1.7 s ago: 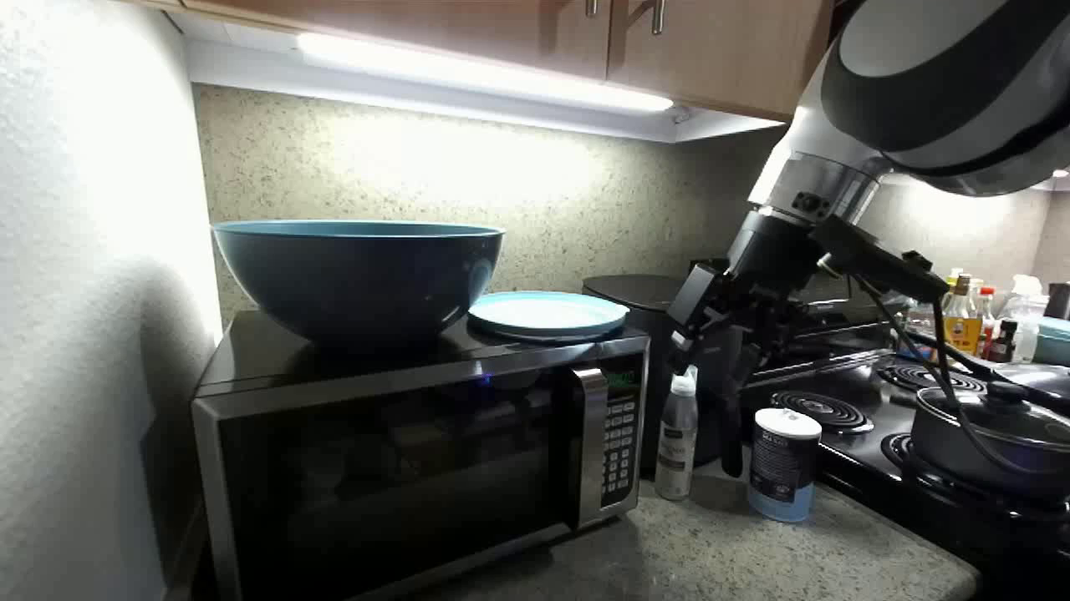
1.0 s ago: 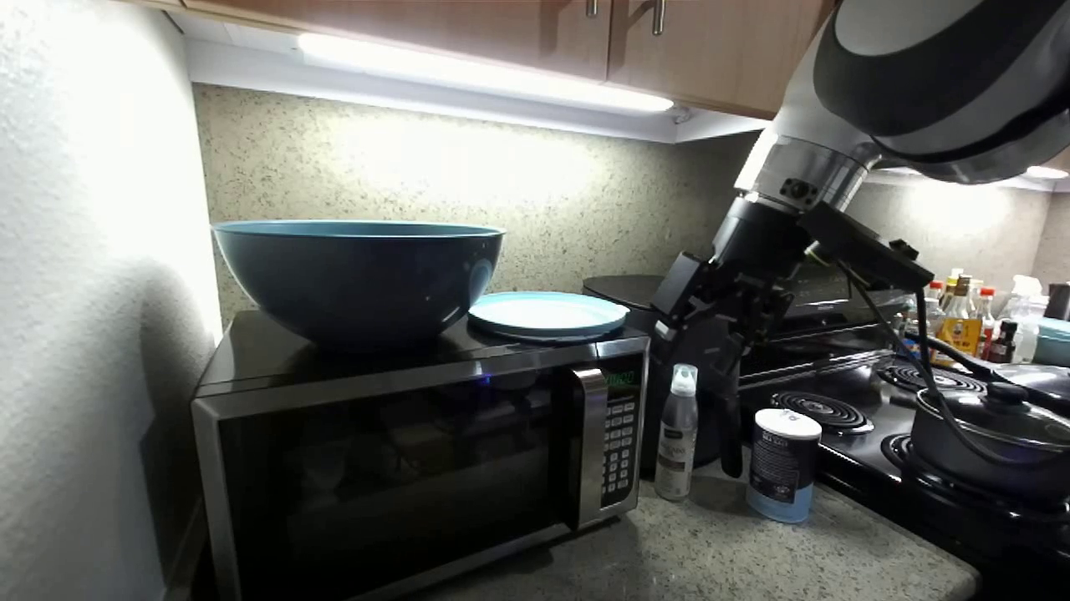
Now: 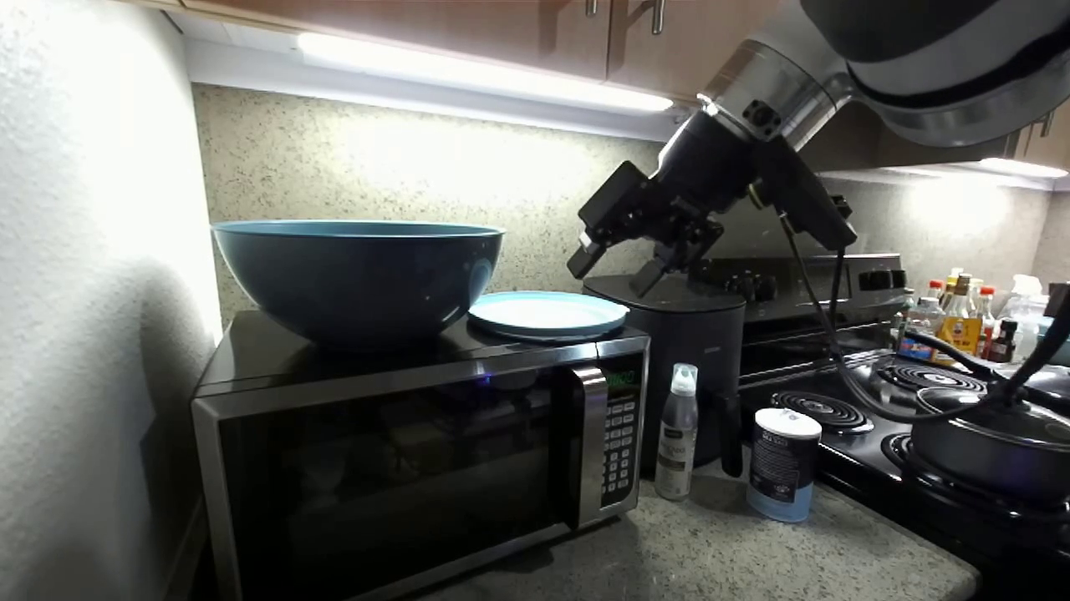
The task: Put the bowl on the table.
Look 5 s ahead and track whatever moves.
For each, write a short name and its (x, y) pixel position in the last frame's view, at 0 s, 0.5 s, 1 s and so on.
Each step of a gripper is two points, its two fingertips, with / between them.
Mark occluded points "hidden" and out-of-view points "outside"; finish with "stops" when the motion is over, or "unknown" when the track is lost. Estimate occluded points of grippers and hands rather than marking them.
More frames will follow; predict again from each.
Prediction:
gripper: (631, 292)/(575, 274) (593, 258)/(536, 229) (618, 297)/(564, 280) (581, 237)/(526, 208) (556, 209)/(499, 170) (551, 260)/(493, 230) (554, 263)/(496, 239) (526, 248)/(464, 213) (524, 254)/(461, 219) (512, 268)/(452, 232) (502, 272)/(453, 244)

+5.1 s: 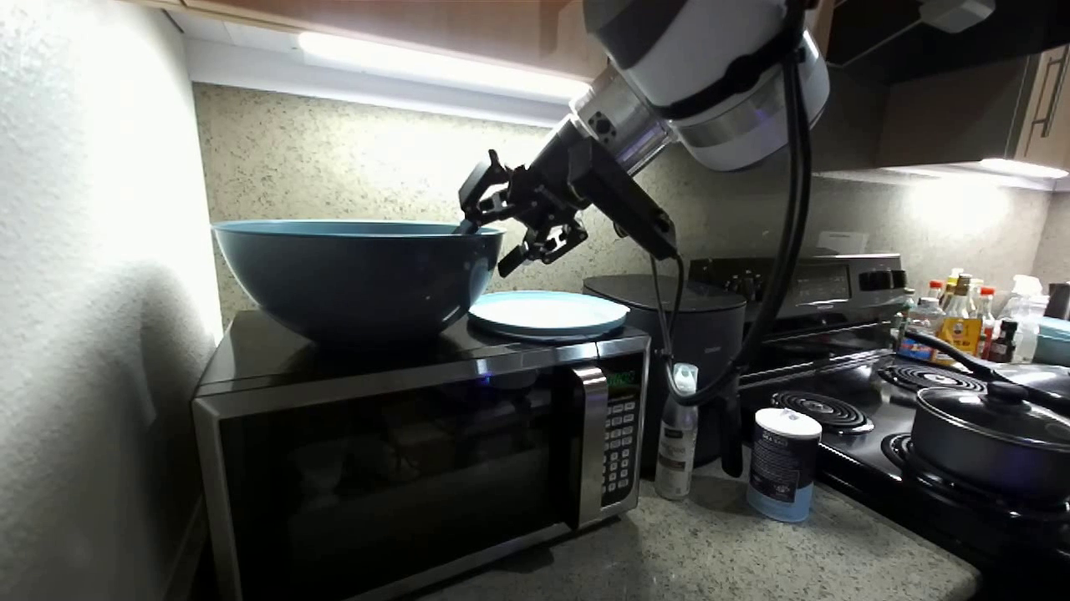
large dark blue bowl: (358, 284) (336, 303) (327, 321) (401, 349) (480, 441) (498, 509) (516, 519) (528, 529) (539, 526) (535, 555) (538, 578)
gripper: (499, 271)/(454, 245) (487, 265)/(471, 256) (513, 279)/(507, 276) (610, 298)/(604, 294) (645, 379)/(639, 376) (642, 413)/(637, 410) (621, 417)/(615, 416) (629, 448)/(623, 446) (637, 434)/(632, 433) (639, 469)/(634, 468) (640, 477)/(635, 477)

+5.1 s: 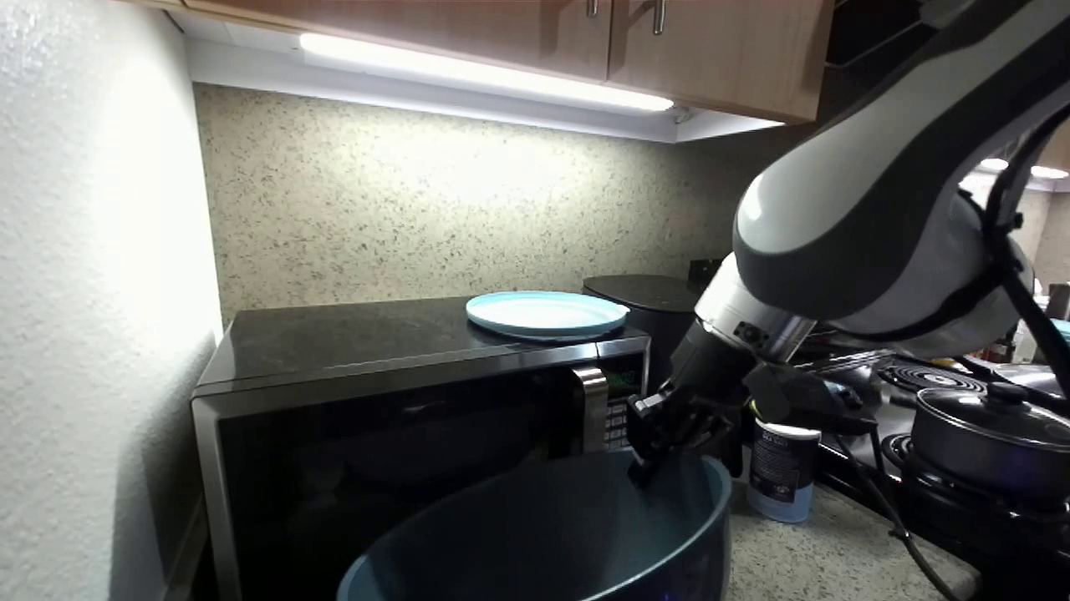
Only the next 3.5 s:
large dark blue bowl: (538, 581) (545, 591) (552, 599) (566, 599) (583, 588) (606, 592) (628, 597) (645, 599)
gripper: (640, 482)/(635, 482) (641, 514)/(635, 514) (637, 527)/(632, 528) (649, 532)/(644, 533) (655, 481)/(650, 483) (695, 468)/(669, 476) (711, 479)/(657, 497) (713, 476)/(655, 494)

